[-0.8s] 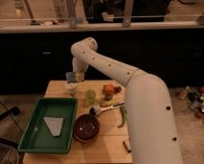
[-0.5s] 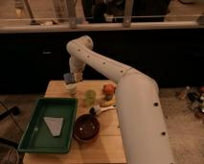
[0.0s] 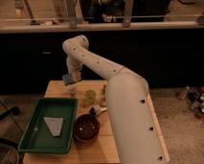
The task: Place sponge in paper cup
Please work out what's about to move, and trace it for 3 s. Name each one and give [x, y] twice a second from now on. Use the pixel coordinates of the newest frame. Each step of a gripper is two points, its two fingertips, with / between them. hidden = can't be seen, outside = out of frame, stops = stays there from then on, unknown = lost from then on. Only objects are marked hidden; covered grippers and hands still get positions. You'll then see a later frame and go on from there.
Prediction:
blue sponge: [68, 79] [67, 81] [66, 82] [65, 82] [65, 81] [66, 80] [70, 84]
robot's right gripper: [72, 77]/[72, 76] [71, 78]/[70, 77] [70, 79]/[69, 78] [69, 81]/[68, 78] [72, 84]/[65, 74] [74, 85]/[65, 71] [77, 84]/[69, 69]

